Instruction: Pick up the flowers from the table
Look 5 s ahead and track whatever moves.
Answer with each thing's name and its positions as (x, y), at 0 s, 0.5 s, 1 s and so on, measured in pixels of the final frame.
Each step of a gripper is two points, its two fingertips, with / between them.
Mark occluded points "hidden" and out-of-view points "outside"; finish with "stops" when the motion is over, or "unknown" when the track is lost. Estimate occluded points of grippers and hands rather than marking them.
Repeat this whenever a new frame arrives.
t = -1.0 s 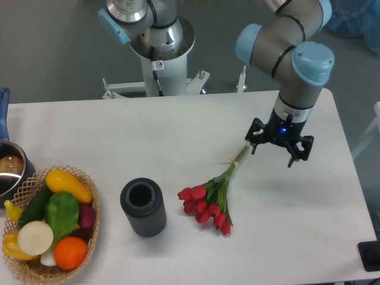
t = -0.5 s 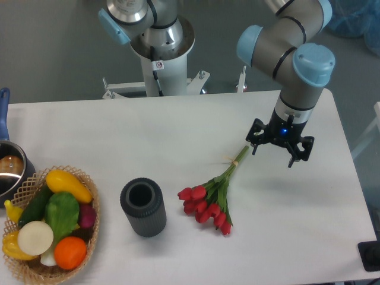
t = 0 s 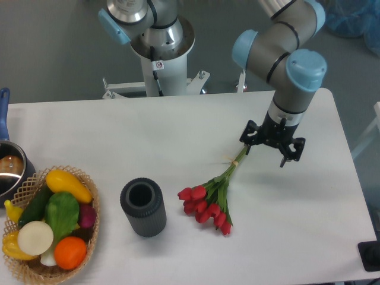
bouquet of red tulips: (213, 194) (213, 194) (213, 194) (213, 194) (213, 194) (213, 194) (216, 196) (219, 194) (222, 193) (222, 186) (218, 167)
gripper: (279, 163)/(248, 152) (261, 170)/(232, 157) (249, 175)/(223, 158) (241, 181)/(217, 163) (239, 182)/(217, 166) (235, 180)/(222, 171) (232, 179)/(225, 173) (235, 176)/(229, 172) (244, 171)/(237, 167) (243, 167)/(234, 163) (235, 157)/(224, 152)

